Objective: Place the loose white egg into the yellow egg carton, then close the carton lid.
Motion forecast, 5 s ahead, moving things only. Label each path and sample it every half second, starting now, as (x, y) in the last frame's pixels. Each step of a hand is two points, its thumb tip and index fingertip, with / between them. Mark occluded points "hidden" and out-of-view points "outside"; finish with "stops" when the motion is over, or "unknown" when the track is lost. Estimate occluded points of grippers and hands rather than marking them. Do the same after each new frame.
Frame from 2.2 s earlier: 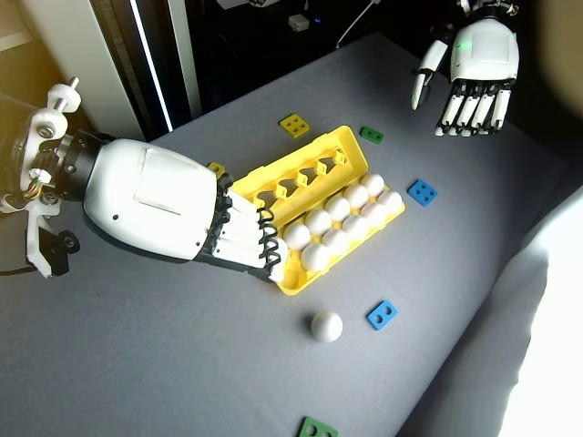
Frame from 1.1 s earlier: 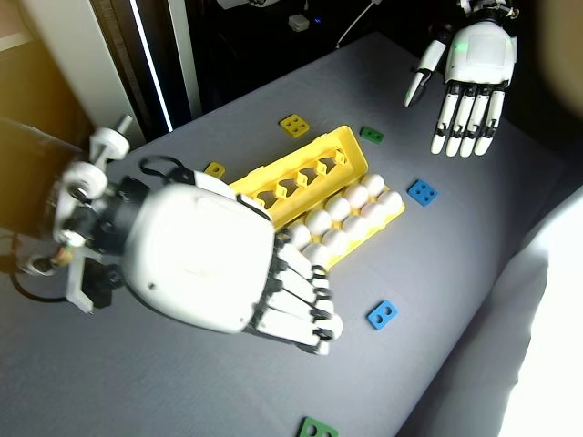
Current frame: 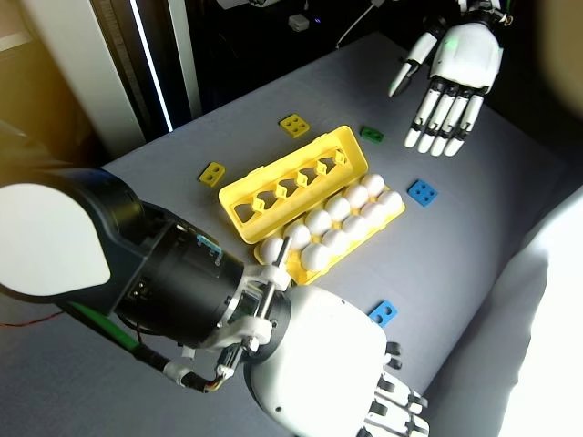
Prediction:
left robot hand: (351, 328)/(386, 361) (360, 319)/(396, 346) (353, 320)/(384, 346) (345, 319)/(375, 342) (339, 316)/(367, 341) (337, 304)/(364, 330) (334, 305)/(361, 330) (331, 307)/(357, 332) (328, 310)/(354, 335) (324, 314)/(350, 339) (328, 306)/(354, 333)
right robot hand: (390, 96)/(408, 146) (383, 80)/(394, 129) (368, 70)/(374, 120) (357, 70)/(359, 120) stops

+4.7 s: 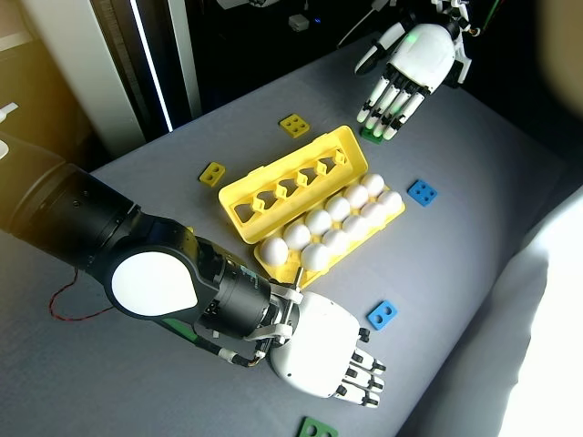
left robot hand: (322, 315)/(348, 341) (332, 301)/(358, 329) (343, 286)/(370, 313) (346, 273)/(375, 297) (335, 277)/(361, 299) (337, 279)/(361, 300) (333, 285)/(356, 307) (333, 286)/(356, 309) (339, 278)/(364, 304) (329, 263)/(352, 297) (329, 252)/(351, 289)

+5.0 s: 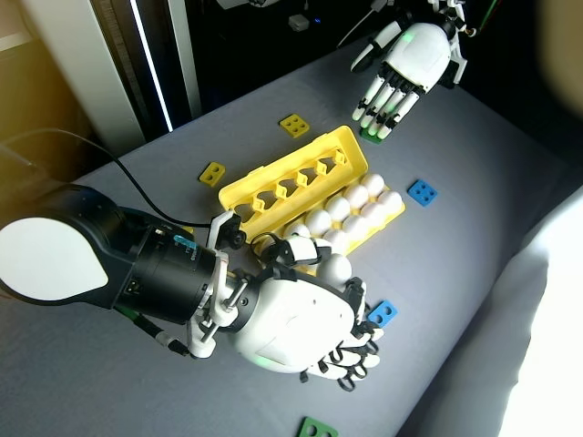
white egg: (334, 271) (315, 267) (300, 269) (293, 270) (289, 270) (291, 273) (291, 274) hidden hidden (291, 274) (291, 274)
left robot hand: (329, 252)/(351, 289) (311, 248)/(331, 284) (297, 251)/(317, 286) (290, 253)/(310, 287) (287, 253)/(307, 286) (288, 251)/(310, 286) (303, 243)/(338, 286) (297, 232)/(349, 268) (255, 215)/(324, 244) (185, 195)/(287, 249) (185, 189)/(281, 249)
right robot hand: (352, 71)/(355, 118) (352, 71)/(355, 119) (352, 71)/(355, 119) (352, 71)/(356, 119) (353, 71)/(356, 118) (353, 71)/(356, 118) (351, 71)/(355, 119) (348, 72)/(352, 120) (343, 74)/(346, 121) (343, 77)/(347, 125) (334, 81)/(335, 129)

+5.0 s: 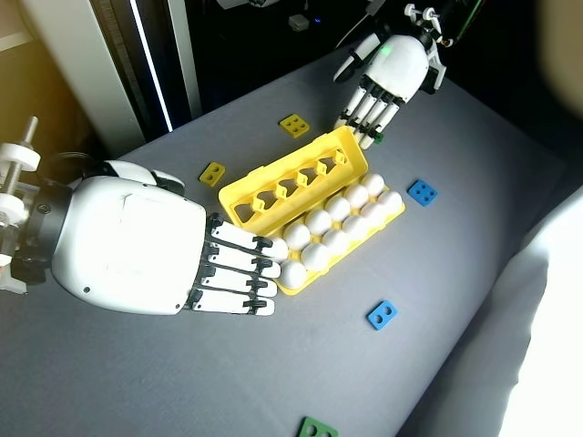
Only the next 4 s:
yellow egg carton lid: (293, 184) (294, 183) (295, 181) (333, 225) stops
left robot hand: (185, 189)/(281, 249) (182, 193)/(277, 250) (181, 194)/(277, 250) (177, 200)/(276, 254) (176, 194)/(275, 247) (173, 189)/(273, 242) (164, 188)/(269, 239) (167, 187)/(271, 236) (197, 187)/(270, 221)
right robot hand: (334, 81)/(335, 129) (328, 81)/(329, 133) (322, 78)/(323, 137) (341, 90)/(353, 150) (355, 65)/(368, 123) (366, 44)/(379, 100) (363, 39)/(374, 95) (371, 52)/(390, 107) (359, 61)/(377, 118)

